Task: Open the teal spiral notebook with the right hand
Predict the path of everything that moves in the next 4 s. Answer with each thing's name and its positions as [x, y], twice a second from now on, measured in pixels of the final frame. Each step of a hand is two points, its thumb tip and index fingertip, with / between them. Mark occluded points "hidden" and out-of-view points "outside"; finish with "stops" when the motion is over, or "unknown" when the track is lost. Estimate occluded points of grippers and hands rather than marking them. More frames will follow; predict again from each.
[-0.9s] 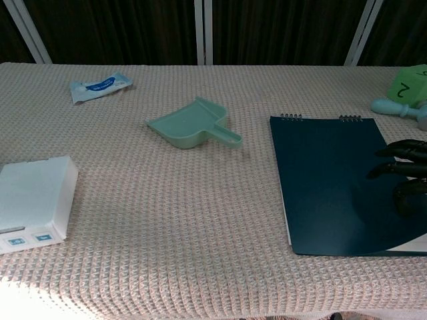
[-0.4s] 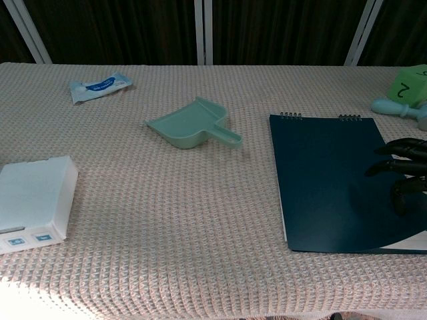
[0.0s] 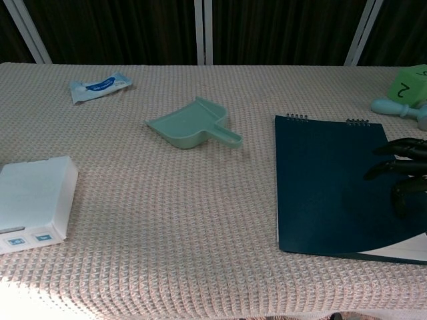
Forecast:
teal spiral notebook: [350, 187] [347, 192] [344, 169] [344, 145] [346, 139] [347, 138] [343, 145] [340, 168] [340, 169]
black five-fingered robot hand: [410, 205]/[401, 216] [395, 150]/[389, 140] [362, 73]/[369, 72] [348, 26]/[355, 32] [359, 25]/[367, 28] [379, 18]/[385, 24] [382, 24]/[389, 26] [359, 28]/[389, 14] outside

